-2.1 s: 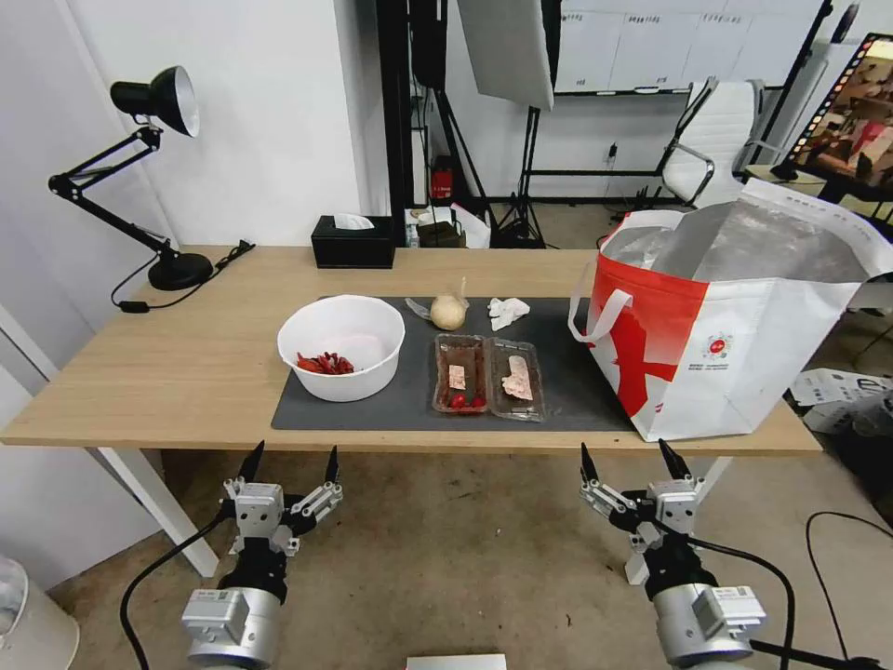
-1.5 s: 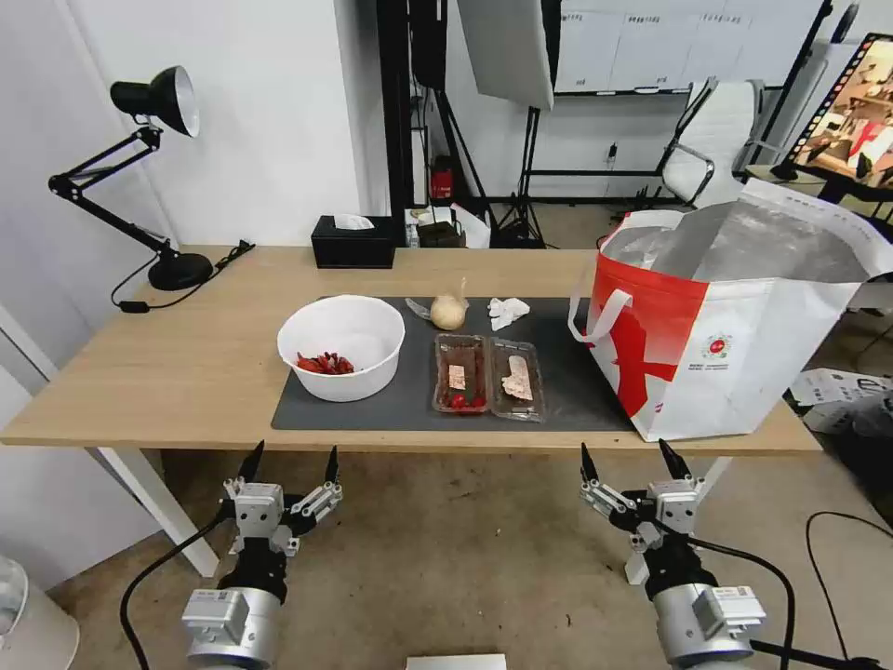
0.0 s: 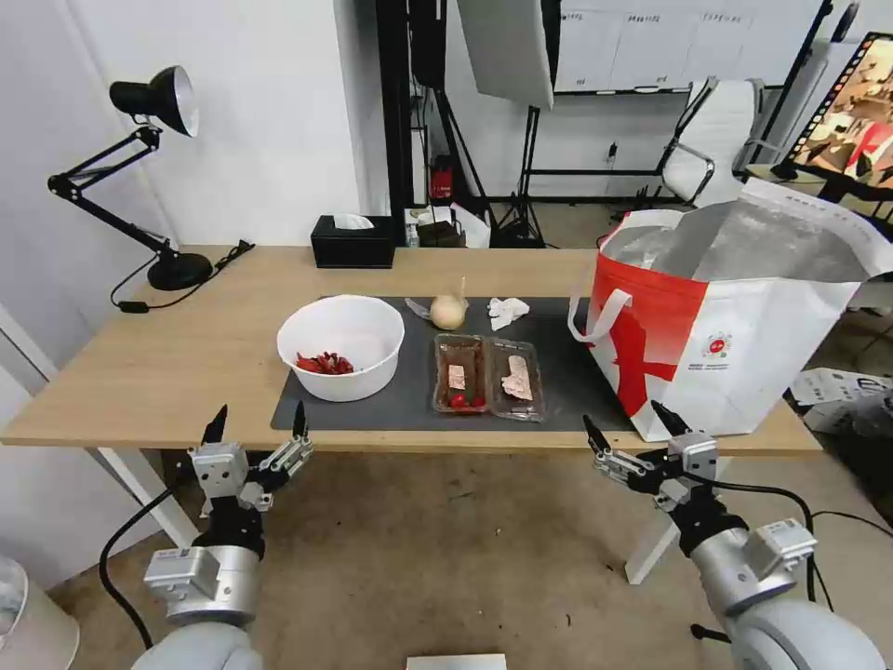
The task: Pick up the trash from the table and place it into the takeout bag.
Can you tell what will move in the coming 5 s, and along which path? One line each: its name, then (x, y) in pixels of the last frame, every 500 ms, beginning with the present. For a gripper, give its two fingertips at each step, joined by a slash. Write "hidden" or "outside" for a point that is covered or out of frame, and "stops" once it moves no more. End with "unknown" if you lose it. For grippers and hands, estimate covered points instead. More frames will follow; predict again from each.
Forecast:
clear plastic clamshell food container: (488, 377) (488, 377) (488, 377) (488, 377) (488, 377) (488, 377) (489, 376) (484, 370) (475, 367) (465, 369) (461, 370)
robot's left gripper: (222, 411)/(301, 404) (229, 415)/(308, 410) (231, 418)/(310, 415) (225, 423)/(304, 419) (221, 426)/(298, 421) stops
robot's right gripper: (655, 405)/(587, 419) (651, 406)/(584, 420) (579, 428)/(551, 392) (507, 415)/(495, 369) (493, 420)/(478, 373) (483, 421)/(467, 374) (490, 415)/(475, 368) (529, 391)/(504, 352) (481, 377)/(446, 347) (480, 380)/(448, 346) (486, 315)/(451, 327)

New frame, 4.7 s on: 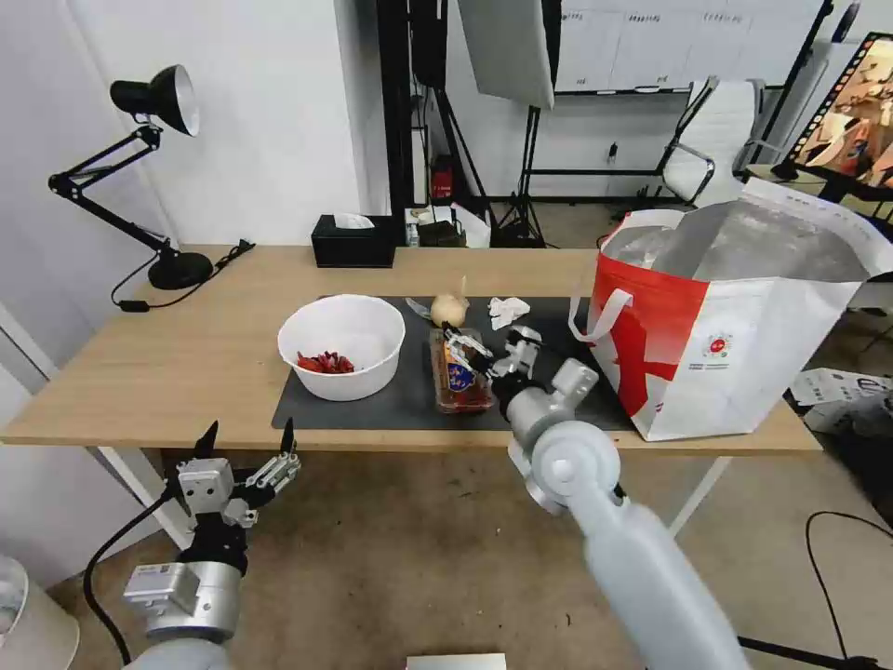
clear plastic clamshell food container: (462, 370) (461, 370) (461, 370) (460, 370) (462, 371) (462, 371) (463, 371) (464, 370) (464, 364) (464, 357) (468, 327)
robot's left gripper: (213, 427)/(291, 421) (231, 432)/(303, 423) (311, 428)/(361, 412) (371, 403)/(399, 376) (395, 393)/(426, 367) (414, 385)/(445, 360) (428, 386)/(462, 362) (430, 392)/(466, 369) (443, 384)/(461, 373) (450, 379)/(450, 378) (444, 342)/(444, 342)
robot's right gripper: (487, 343)/(444, 323) (477, 318)/(455, 329) (447, 336)/(447, 336) (455, 341)/(455, 341) (459, 343)/(459, 343) (464, 346)/(464, 346) (464, 348)/(464, 348) (466, 347)/(466, 347) (466, 346)/(466, 346) (472, 350)/(472, 350) (515, 314)/(498, 317)

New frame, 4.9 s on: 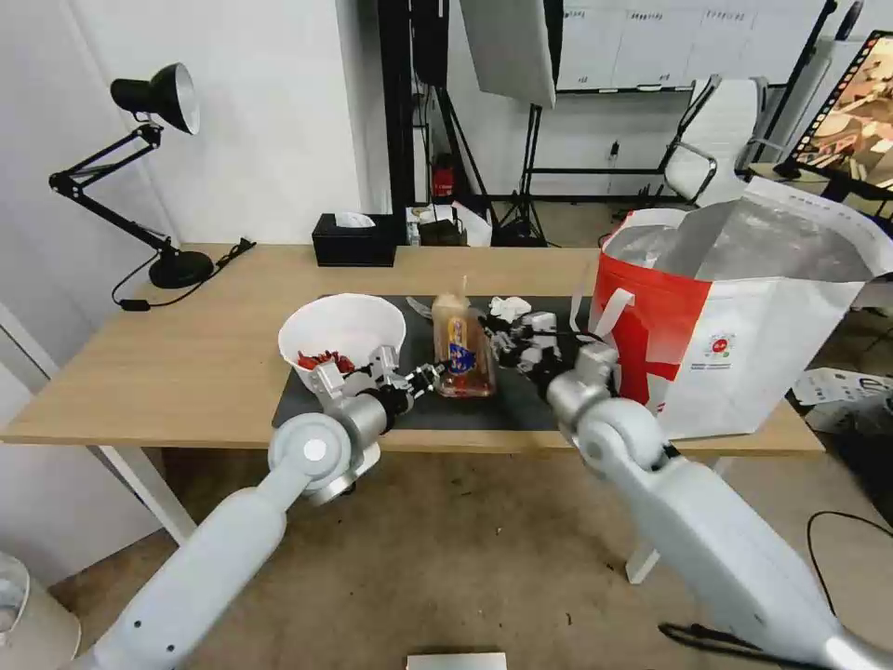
clear plastic clamshell food container: (463, 352) (487, 228) (566, 200) (659, 195) (714, 193) hidden hidden hidden hidden hidden hidden
robot's left gripper: (447, 356)/(447, 356) (453, 245)/(453, 245) (625, 171)/(625, 171) (676, 203)/(677, 203) (681, 202)/(688, 211) (656, 178)/(692, 217) (560, 204)/(612, 251) (376, 289)/(436, 331) (269, 420)/(338, 444) (254, 451)/(323, 469) (259, 451)/(328, 468)
robot's right gripper: (495, 316)/(485, 318) (582, 379)/(538, 392) (605, 419)/(545, 435) (620, 420)/(558, 436) (626, 421)/(563, 435) (627, 424)/(564, 437) (633, 412)/(568, 424) (663, 396)/(591, 406) (697, 429)/(619, 433) (667, 469)/(595, 474) (664, 471)/(592, 477)

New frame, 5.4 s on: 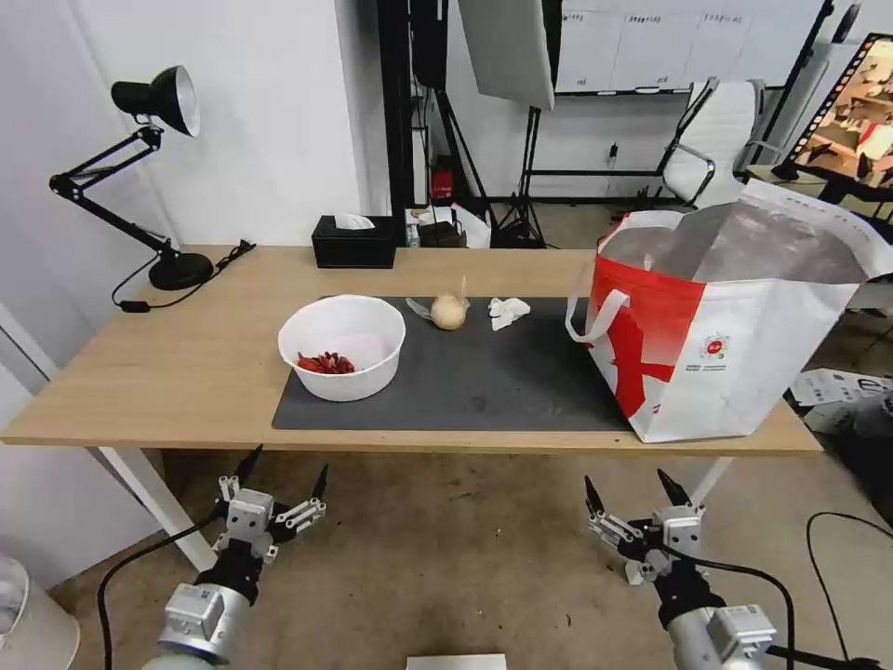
robot's right gripper: (659, 473)/(588, 479) (658, 470)/(587, 476) (561, 377)/(506, 395) (532, 317)/(478, 327) (546, 301)/(494, 301) (549, 301)/(499, 302) (531, 302)/(484, 305) (534, 311)/(488, 311) (527, 312)/(494, 312) (516, 314)/(508, 314) (518, 311)/(518, 311)

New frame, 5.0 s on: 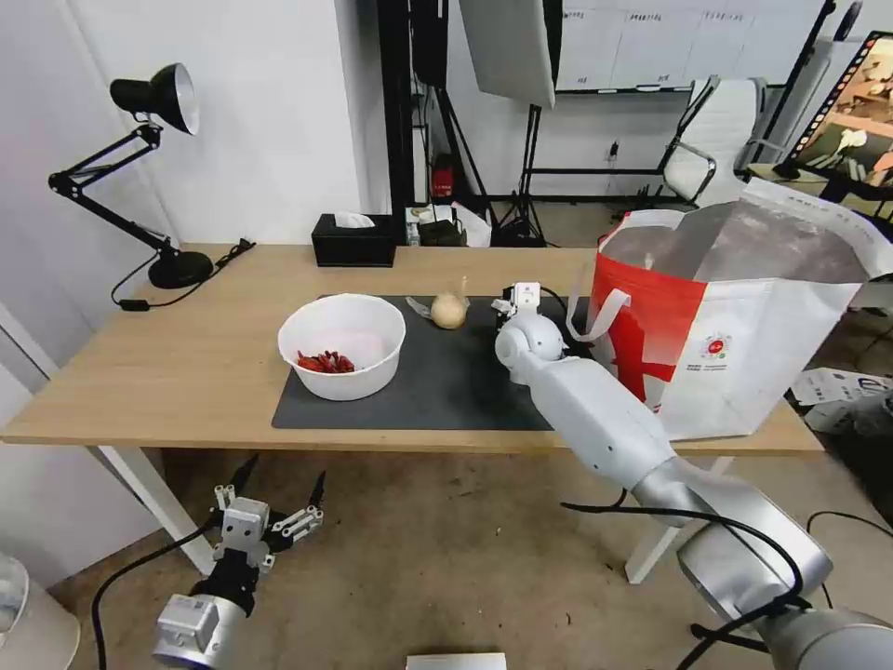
crumpled white tissue: (512, 299) (537, 269) (606, 218) (734, 208) hidden hidden hidden hidden hidden hidden hidden
robot's left gripper: (254, 457)/(324, 474) (253, 453)/(324, 471) (254, 452)/(325, 469) (264, 451)/(335, 469) (259, 445)/(330, 463) (258, 431)/(331, 448) (264, 436)/(336, 451) (274, 452)/(343, 465) (272, 452)/(341, 466) (271, 451)/(340, 465) (258, 453)/(329, 465)
robot's right gripper: (518, 311)/(518, 311) (540, 275)/(540, 275) (617, 198)/(617, 198) (728, 231)/(727, 231) (761, 218)/(713, 215) (682, 223)/(610, 229) (653, 374)/(584, 396) (641, 443)/(576, 459) (632, 450)/(570, 466) (576, 395)/(519, 414) (500, 289)/(450, 305)

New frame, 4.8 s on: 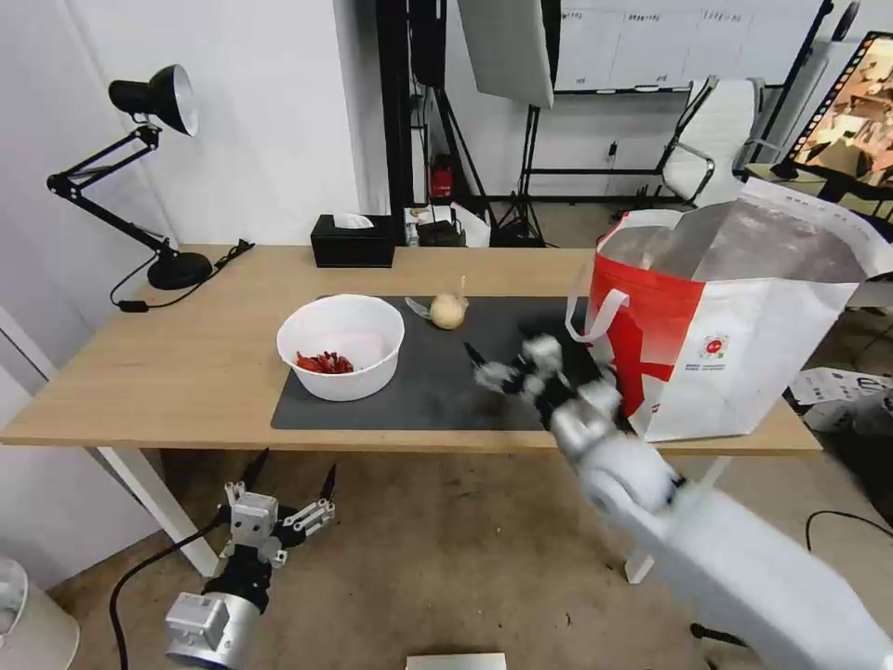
round beige food in clear wrap: (445, 311) (445, 311) (445, 311) (449, 307) (482, 282) (605, 213) (676, 209) (692, 218) hidden hidden hidden
robot's left gripper: (264, 453)/(335, 466) (252, 459)/(324, 470) (248, 459)/(320, 470) (246, 459)/(318, 469) (251, 458)/(323, 469) (251, 455)/(325, 468) (270, 456)/(343, 470) (264, 450)/(338, 464) (265, 449)/(339, 463) (266, 444)/(340, 459) (238, 437)/(317, 447)
robot's right gripper: (519, 323)/(467, 343) (479, 284)/(434, 297) (471, 294)/(427, 308) (465, 305)/(437, 314) (466, 283)/(459, 285) (576, 206)/(572, 207) (702, 222)/(698, 222) (719, 221)/(682, 221) (741, 232)/(664, 233) (735, 227)/(657, 226) (655, 280)/(586, 288)

